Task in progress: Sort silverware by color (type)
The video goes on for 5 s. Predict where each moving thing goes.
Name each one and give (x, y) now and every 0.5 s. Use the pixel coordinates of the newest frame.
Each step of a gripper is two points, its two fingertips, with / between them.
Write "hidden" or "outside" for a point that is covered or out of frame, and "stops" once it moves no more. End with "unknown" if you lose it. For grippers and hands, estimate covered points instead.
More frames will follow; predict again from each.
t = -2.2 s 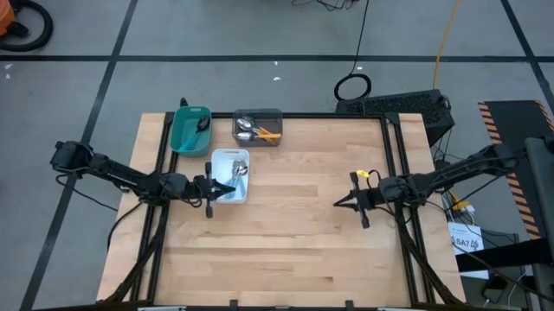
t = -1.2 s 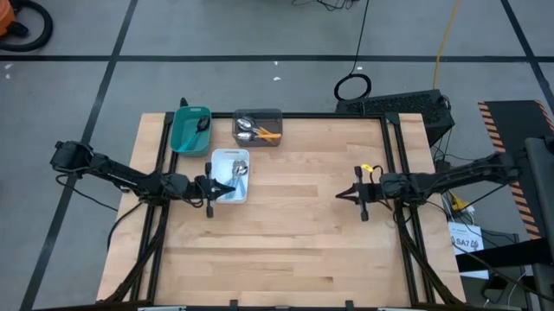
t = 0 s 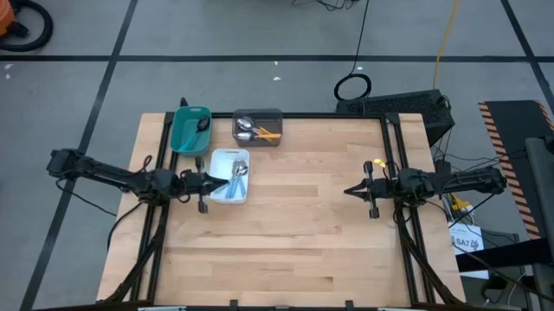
robot's left gripper: (229, 182)/(229, 182) (222, 181)/(222, 181) (216, 181)/(216, 181) (218, 180)/(218, 180) (218, 179)/(218, 179) (218, 179)/(218, 179) (218, 179)/(218, 179) (217, 187)/(217, 187) stops

